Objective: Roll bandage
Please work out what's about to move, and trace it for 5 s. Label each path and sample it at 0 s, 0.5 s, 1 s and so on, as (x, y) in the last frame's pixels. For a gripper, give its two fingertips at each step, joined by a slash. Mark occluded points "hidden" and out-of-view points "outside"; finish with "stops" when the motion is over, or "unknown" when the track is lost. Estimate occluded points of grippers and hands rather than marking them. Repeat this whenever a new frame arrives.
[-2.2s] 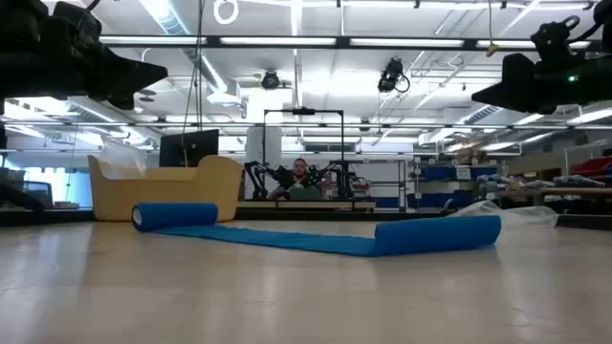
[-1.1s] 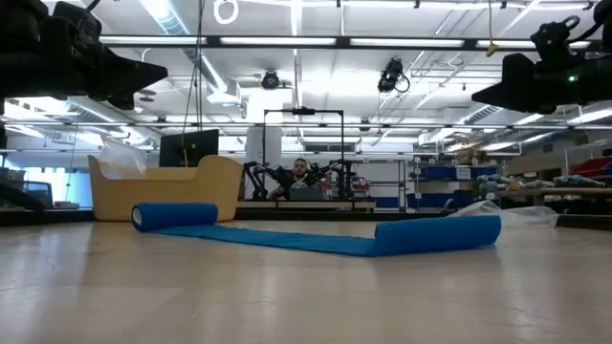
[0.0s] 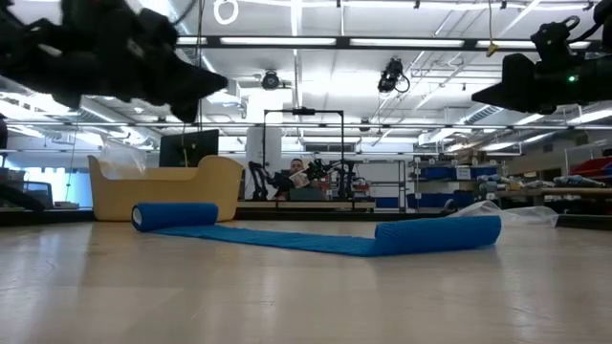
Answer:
blue bandage: (316, 235) (316, 235) (316, 235) (316, 235) (316, 235) (316, 235) (316, 235) (344, 224) (380, 211) (394, 216) (379, 239)
robot's left gripper: (232, 87)/(230, 85) (284, 83)/(284, 83) (312, 107)/(312, 107) (388, 185)/(389, 185) (391, 216)/(394, 217) (390, 219)/(392, 219) (392, 233)/(394, 233) (409, 208)/(409, 208) (468, 133)/(468, 133) (549, 37)/(549, 37) outside
robot's right gripper: (472, 98)/(473, 98) (472, 98)/(473, 98) (473, 97)/(474, 97) (473, 97)/(474, 97) (473, 96)/(473, 96) (469, 92)/(469, 93) (469, 93)/(469, 93) (469, 94)/(469, 94) (468, 93)/(468, 93) (463, 85)/(463, 85) (462, 82)/(462, 83)

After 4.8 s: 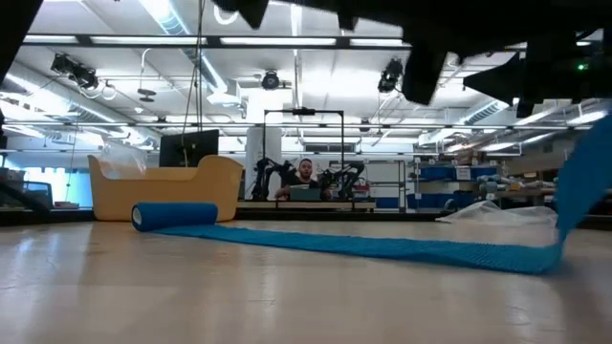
blue bandage: (382, 235) (373, 246) stops
robot's left gripper: outside outside outside outside (497, 40)/(516, 29) (262, 94)/(262, 94) (198, 138)/(198, 138) (203, 138)/(203, 137) (77, 152)/(77, 152) (115, 207)/(121, 203) (141, 209)/(157, 197)
robot's right gripper: (463, 83)/(463, 84) (462, 83)/(462, 84) (462, 80)/(462, 84) (483, 105)/(481, 107) (481, 88)/(476, 92) (479, 97)/(474, 103) (470, 91)/(465, 97) (461, 96)/(455, 103) (460, 120)/(454, 126) (450, 109)/(444, 115) (449, 108)/(444, 114)

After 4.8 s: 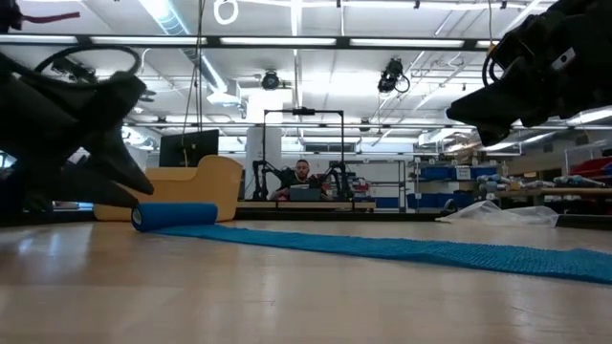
blue bandage: (373, 246) (373, 246) (375, 246) (378, 246) (381, 246) (385, 246) (383, 239) (390, 186) (341, 133) (299, 112) (296, 110)
robot's left gripper: (137, 206)/(153, 193) (138, 215)/(155, 204) (138, 215)/(155, 204) (149, 217)/(165, 206) (159, 218)/(174, 208) (166, 217)/(179, 211) (203, 180)/(204, 180) (260, 32)/(261, 32) outside outside outside
robot's right gripper: (449, 108)/(444, 114) (449, 108)/(444, 114) (449, 108)/(444, 114) (449, 108)/(444, 114) (449, 108)/(444, 114) (449, 107)/(444, 113) (452, 91)/(446, 97) (443, 15)/(434, 25) outside (467, 9)/(450, 22) (399, 133)/(390, 134)

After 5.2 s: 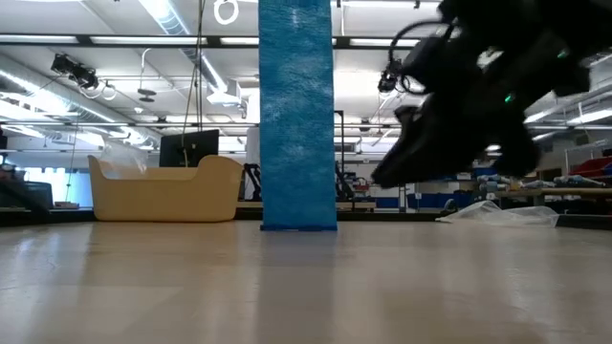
blue bandage: (297, 110) (287, 113) (292, 110) (286, 103) (290, 90) (299, 72) (307, 59) (314, 66) (320, 53) (326, 27) (318, 110)
robot's left gripper: outside outside outside outside outside outside (264, 33)/(264, 34) (269, 92)/(269, 92) (278, 89)/(278, 89) (283, 14)/(283, 14) outside
robot's right gripper: (374, 187)/(368, 182) (329, 225)/(328, 220) (327, 228)/(327, 225) (340, 229)/(340, 229) (370, 21)/(370, 21) outside outside outside outside outside outside

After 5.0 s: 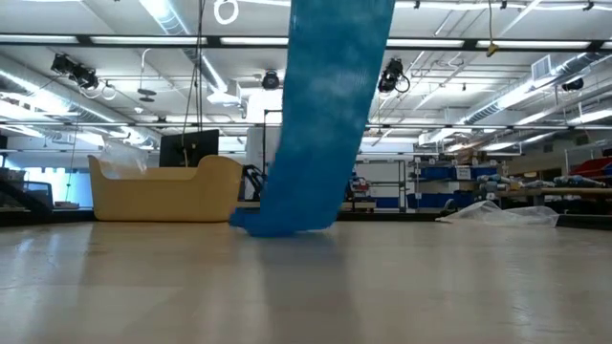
blue bandage: (318, 110) (318, 96) (305, 75) (292, 61) (306, 43) (312, 13) hidden (295, 3) (296, 10) (308, 11) hidden
robot's right gripper: outside outside (387, 13)/(385, 16) (353, 58)/(344, 80) (309, 69)/(305, 86) (341, 34)/(340, 35) outside outside outside outside outside

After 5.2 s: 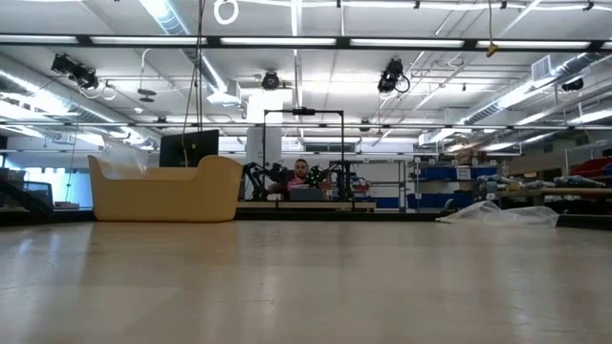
blue bandage: hidden hidden hidden (323, 11) (319, 47) (335, 75) (346, 31) (344, 24) hidden hidden hidden
robot's right gripper: outside outside outside outside/(337, 15) outside/(335, 0) outside outside outside/(350, 21) (335, 19)/(334, 24) outside outside

